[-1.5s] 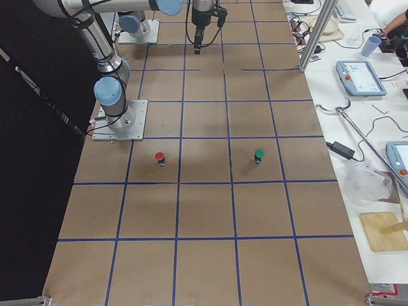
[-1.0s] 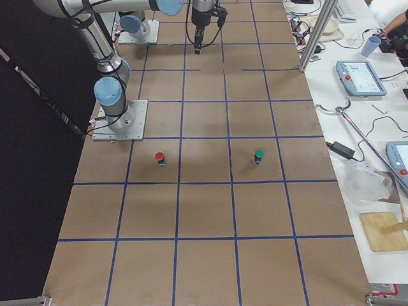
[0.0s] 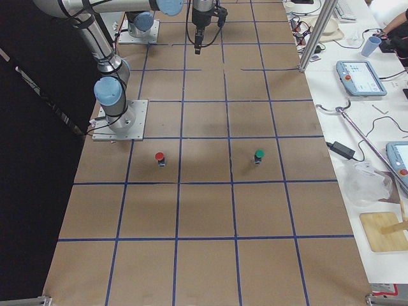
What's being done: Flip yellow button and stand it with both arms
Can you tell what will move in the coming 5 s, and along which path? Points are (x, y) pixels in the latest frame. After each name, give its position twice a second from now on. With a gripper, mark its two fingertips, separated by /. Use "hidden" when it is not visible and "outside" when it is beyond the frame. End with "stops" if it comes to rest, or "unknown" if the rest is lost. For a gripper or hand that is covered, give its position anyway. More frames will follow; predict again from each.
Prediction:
robot's left gripper: outside outside outside/(208, 0) (215, 2)/(205, 4) (213, 2)/(203, 4) (211, 4)/(202, 6) (210, 4)/(203, 6) (209, 4)/(204, 5) (208, 3)/(203, 3) (203, 8)/(199, 7) (200, 7)/(196, 3)

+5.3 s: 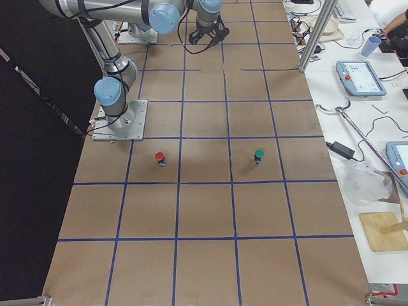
robot's right gripper: (211, 31)/(196, 43) (213, 18)/(194, 25) (212, 13)/(192, 16) (206, 11)/(187, 14) (199, 7)/(181, 10) (196, 4)/(178, 7) (197, 2)/(179, 5) (199, 1)/(182, 4) (198, 5)/(180, 7) (195, 5)/(182, 7) (193, 5)/(185, 6)

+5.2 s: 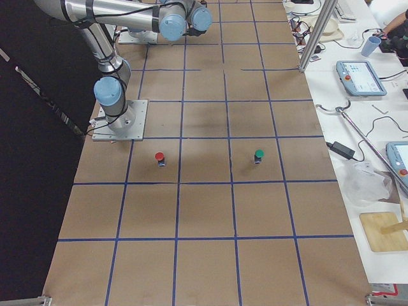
yellow push button: hidden hidden hidden hidden (203, 93) (206, 116) (209, 133) (211, 144) (213, 150) (213, 152) (211, 153)
robot's left gripper: (192, 5)/outside (193, 7)/outside outside outside outside (218, 4)/outside (209, 12)/(206, 6) outside outside stops
robot's right gripper: (193, 4)/(185, 6) (194, 5)/(186, 6) (202, 17)/(194, 19) (200, 53)/(193, 58) (203, 85)/(202, 92) (209, 112)/(212, 119) (208, 133)/(214, 138) (212, 139)/(218, 144) (212, 148)/(218, 152) (211, 149)/(217, 152) (208, 151)/(215, 154)

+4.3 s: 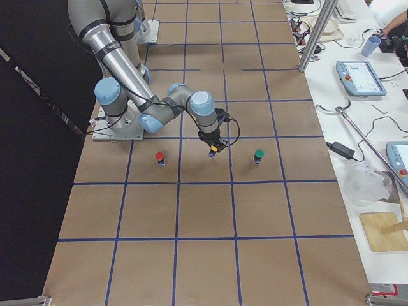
robot's right gripper: (212, 148)/(218, 152) (208, 151)/(215, 155) (208, 151)/(215, 154) (208, 151)/(215, 154) (208, 151)/(215, 154) (206, 150)/(217, 155) (206, 148)/(219, 155) (207, 130)/(216, 142) (208, 94)/(211, 110) (206, 59)/(203, 72) (197, 46)/(193, 58)

